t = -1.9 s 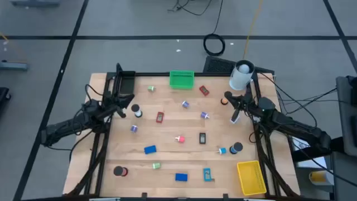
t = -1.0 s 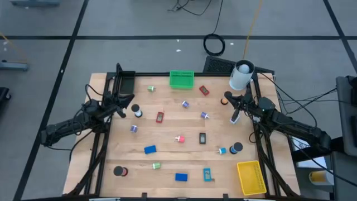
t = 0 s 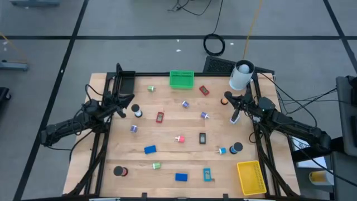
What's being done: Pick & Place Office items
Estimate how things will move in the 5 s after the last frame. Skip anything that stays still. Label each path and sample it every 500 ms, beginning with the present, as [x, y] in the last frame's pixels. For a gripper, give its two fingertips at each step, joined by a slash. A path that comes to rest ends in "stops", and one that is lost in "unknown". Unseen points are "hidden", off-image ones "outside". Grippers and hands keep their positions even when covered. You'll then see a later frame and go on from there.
robot's right gripper: [225, 99]/[226, 99] [225, 99]/[226, 99] [225, 99]/[226, 99] [225, 99]/[226, 99] [225, 99]/[226, 99] [225, 99]/[226, 99] [225, 99]/[226, 99] [225, 99]/[226, 99] [225, 99]/[226, 99] [227, 94]/[227, 94] [222, 90]/[222, 90]

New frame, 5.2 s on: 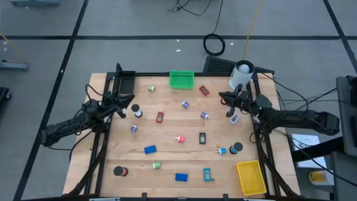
robot's right gripper: [218, 94]/[218, 94] [203, 100]/[203, 100] [199, 111]/[199, 110] [198, 111]/[199, 108] [200, 114]/[204, 107] [206, 113]/[208, 108] [202, 114]/[206, 107] [200, 117]/[205, 109] [203, 118]/[206, 113] [203, 117]/[205, 114] [207, 121]/[210, 117]

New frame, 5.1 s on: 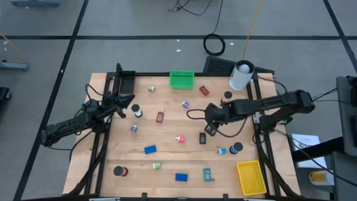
robot's right gripper: [210, 123]/[212, 120] [222, 148]/[225, 145] [238, 165]/[242, 162] [248, 172]/[253, 170] [249, 172]/[254, 170] [246, 173]/[251, 171] [244, 173]/[250, 171] [253, 170]/[256, 167] [240, 148]/[240, 147] [210, 130]/[210, 130] [199, 119]/[199, 119]

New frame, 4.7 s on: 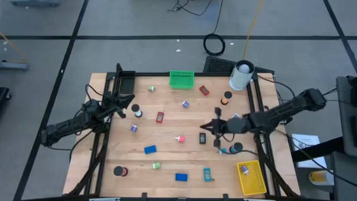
robot's left gripper: [135, 95]/[135, 96] [135, 95]/[135, 96] [133, 94]/[133, 94] [132, 95]/[132, 95] [136, 107]/[136, 108] [145, 118]/[145, 118] [151, 130]/[151, 131] [152, 143]/[152, 143] [150, 146]/[150, 154] stops
robot's right gripper: [199, 126]/[199, 126] [199, 115]/[199, 115] stops

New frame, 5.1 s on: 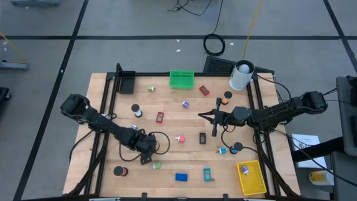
blue rectangular block: hidden hidden [151, 136] [147, 97] [135, 74] hidden [126, 77] [127, 79] [129, 80] [131, 81] [132, 82]
robot's left gripper: [148, 145]/[150, 154] [147, 145]/[148, 150] [150, 129]/[152, 135] [145, 90]/[148, 95] [131, 73]/[136, 76] [125, 69]/[131, 71] [124, 74]/[129, 75] [126, 78]/[131, 79] [127, 79]/[132, 80] [130, 80]/[135, 80] [128, 78]/[135, 79]

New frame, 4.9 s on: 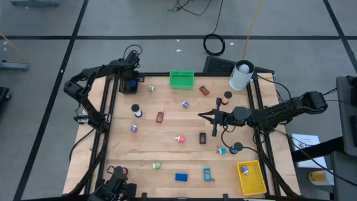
robot's left gripper: [129, 79]/[136, 80] [130, 73]/[136, 75] [155, 80]/[155, 81] [168, 99]/[168, 99] [162, 108]/[162, 108] [162, 110]/[162, 111] stops
robot's right gripper: [198, 114]/[198, 114] [198, 114]/[198, 114] [198, 114]/[198, 114] [198, 113]/[198, 113] [199, 109]/[199, 109] [210, 107]/[210, 106] [226, 97]/[230, 94] [223, 97]/[232, 91] [223, 97]/[230, 92] [222, 96]/[228, 93] [202, 83]/[207, 79]

